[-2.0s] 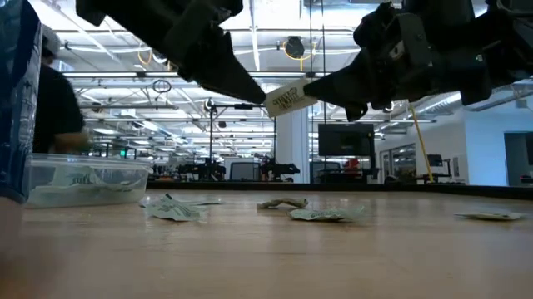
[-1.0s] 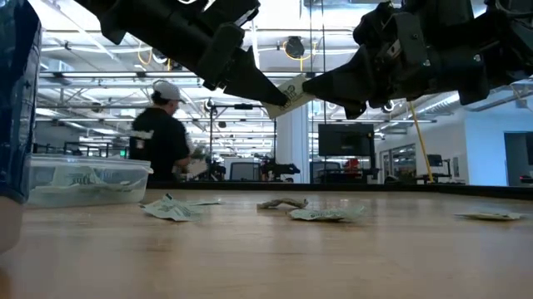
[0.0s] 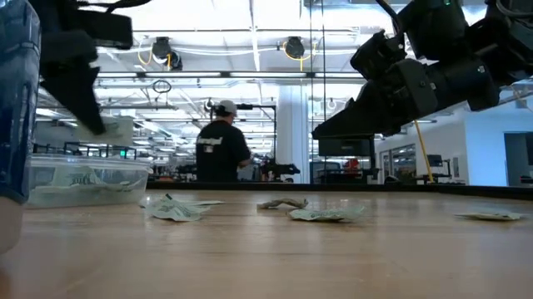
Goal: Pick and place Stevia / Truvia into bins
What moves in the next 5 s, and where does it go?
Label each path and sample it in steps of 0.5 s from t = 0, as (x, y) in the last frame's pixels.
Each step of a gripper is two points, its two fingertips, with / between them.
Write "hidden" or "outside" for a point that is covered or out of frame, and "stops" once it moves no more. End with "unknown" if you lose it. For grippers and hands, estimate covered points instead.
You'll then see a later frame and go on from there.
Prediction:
green sweetener packet: (105, 130) (53, 151) (44, 163) (46, 163) stops
curled sweetener packet: (282, 203) (282, 203) (282, 203) (282, 203) (281, 203) (275, 193) (259, 149) (249, 124) (248, 112) (227, 105) (177, 133)
robot's left gripper: (102, 132)/(102, 132) (87, 144)/(89, 145) (140, 139)/(141, 140) (213, 104)/(214, 103) (212, 105)/(216, 104) (212, 106)/(216, 104) (230, 99)/(228, 98) (241, 109)/(238, 112) (244, 103)/(243, 106) (250, 99)/(250, 100) (233, 107)/(233, 107)
robot's right gripper: (315, 133)/(312, 136) (320, 134)/(314, 137) (354, 174)/(337, 170) (315, 186)/(304, 177) (299, 207)/(290, 196) (291, 205)/(291, 204) (263, 146)/(263, 146) (260, 134)/(259, 134) (253, 109)/(253, 110) (252, 99)/(251, 101) (257, 124)/(256, 135)

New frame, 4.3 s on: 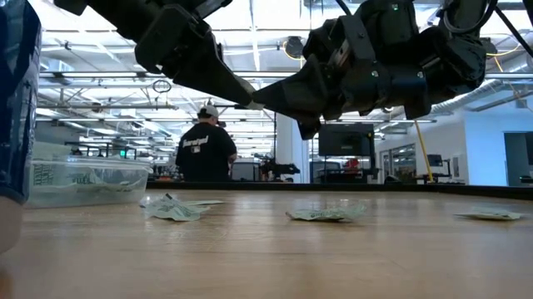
curled sweetener packet: (247, 94) (197, 122) (147, 150) (106, 173) stops
green sweetener packet: (491, 216) (491, 216) (491, 216) (491, 216) (491, 216) (491, 216) (489, 215) (472, 212) (376, 169) (335, 148) (313, 135)
robot's left gripper: (250, 99)/(249, 101) (250, 99)/(250, 100) (172, 118)/(173, 118) (115, 165)/(119, 166) (151, 152)/(156, 153) (235, 96)/(239, 91) (235, 95)/(239, 91) (236, 98)/(241, 95) (238, 101)/(243, 97) (250, 89)/(253, 83) (270, 114)/(273, 109)
robot's right gripper: (252, 100)/(252, 100) (253, 103)/(252, 112) (261, 143)/(262, 152) (261, 142)/(262, 151) (274, 121)/(270, 124) (464, 184)/(440, 184) (500, 214)/(479, 212) (486, 218)/(479, 217) (383, 160)/(383, 160) (329, 132)/(329, 132) (316, 125)/(316, 125)

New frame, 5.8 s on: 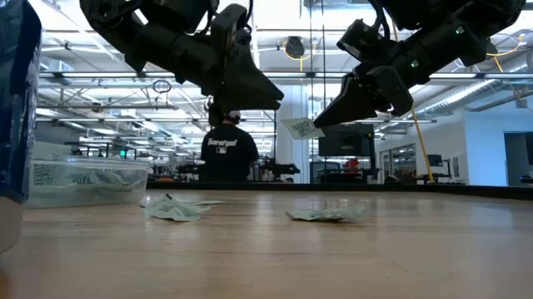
green sweetener packet: (303, 129) (285, 100) (229, 111) (174, 122) (122, 136) (98, 161) (91, 174) stops
robot's left gripper: (278, 105)/(281, 96) (278, 107)/(280, 99) (278, 106)/(279, 103) (256, 117)/(257, 117) (114, 136)/(115, 136) (102, 160)/(103, 160) (110, 160)/(115, 161) (122, 159)/(127, 159) (152, 148)/(158, 147) (216, 105)/(221, 99) (221, 99)/(225, 94)
robot's right gripper: (315, 124)/(315, 124) (301, 98)/(301, 98) (299, 93)/(299, 93) (312, 118)/(313, 116) (328, 141)/(327, 139) (326, 103)/(318, 105) (332, 168)/(313, 165) (358, 176)/(324, 173) (379, 193)/(340, 182) (377, 196)/(339, 184) (351, 227)/(319, 208)

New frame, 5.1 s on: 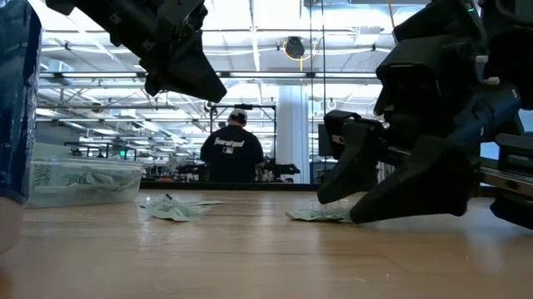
wrinkled green sweetener packet: (325, 214) (312, 212) (298, 196) (284, 178) (270, 160) (259, 155) (248, 154) (192, 136) (127, 141) (109, 161) (93, 165)
robot's left gripper: (221, 99)/(225, 94) (218, 103)/(222, 97) (218, 102)/(223, 97) (226, 74)/(224, 67) (248, 119)/(247, 114) (266, 146)/(268, 141) (268, 145)/(268, 145) (205, 131)/(205, 131) (125, 139)/(126, 139) (120, 153)/(124, 152) (70, 163)/(75, 162)
robot's right gripper: (346, 224)/(319, 207) (324, 219)/(323, 218) (309, 174)/(309, 174) (278, 128)/(278, 128) (273, 129)/(273, 129) (269, 118)/(269, 118) (269, 116)/(269, 116) (278, 141)/(275, 141) (282, 153)/(279, 152) stops

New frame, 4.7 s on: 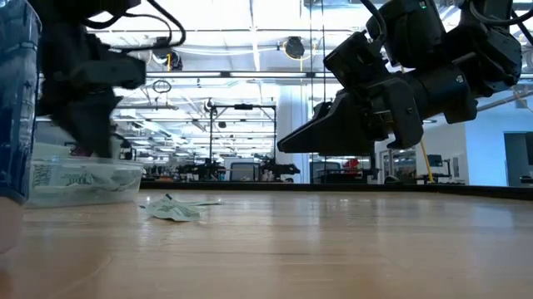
green sweetener packet: (46, 165) (41, 168) (41, 168) (41, 168) (41, 168) (41, 168) (41, 168) (39, 170) stops
green sweetener packet: (88, 177) (85, 179) (85, 179) (85, 179) (85, 179) (85, 179) (85, 179) (81, 179) (77, 179) stops
wrinkled green sweetener packet: (103, 164) (87, 166) (90, 174) (90, 174) (90, 174) (90, 174) (90, 174) (87, 174) stops
crumpled green sweetener packet: (174, 209) (174, 209) (174, 209) (174, 209) (174, 209) (174, 209) (174, 209) (175, 206) (162, 191) (87, 136) (82, 165)
robot's left gripper: (103, 160)/(108, 160) (110, 143)/(114, 141) (169, 115)/(172, 112) (177, 108)/(178, 104) (175, 157)/(171, 151) (175, 179)/(171, 175) (176, 184)/(170, 176) (163, 211)/(156, 208) (178, 168)/(178, 168) (83, 131)/(82, 131) (77, 147)/(76, 148)
robot's right gripper: (281, 150)/(278, 149) (284, 145)/(278, 145) (254, 114)/(244, 117) (260, 126)/(248, 131) (261, 134)/(250, 137) (262, 139)/(249, 137) (259, 142)/(248, 139) (264, 151)/(252, 147) (264, 151)/(252, 147) (271, 163)/(258, 157) (271, 162)/(257, 157)

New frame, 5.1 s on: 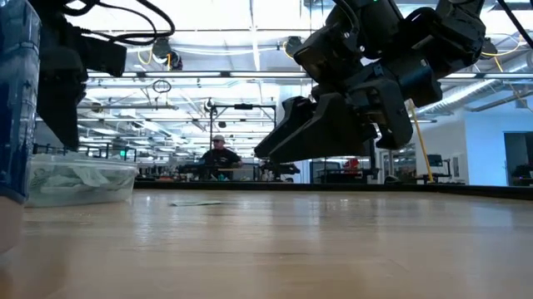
flat green sweetener packet: (198, 203) (198, 203) (198, 203) (196, 194) (194, 184) (181, 173) (126, 163) (82, 155) stops
robot's left gripper: (72, 147)/(72, 148) (132, 109)/(134, 101) (180, 165)/(181, 165) (177, 202)/(180, 204) (176, 206)/(176, 206) (154, 161)/(154, 161) (69, 133)/(69, 133) (66, 142)/(67, 141) (64, 105)/(57, 100) (102, 80)/(101, 76) (105, 53)/(105, 44)
robot's right gripper: (269, 159)/(256, 155) (259, 156)/(252, 154) (261, 159)/(253, 157) (261, 160)/(254, 157) (261, 160)/(254, 157) (264, 165)/(256, 162) (271, 174)/(262, 170) (282, 130)/(270, 130) outside/(340, 17) outside/(384, 5) (433, 20)/(410, 40)

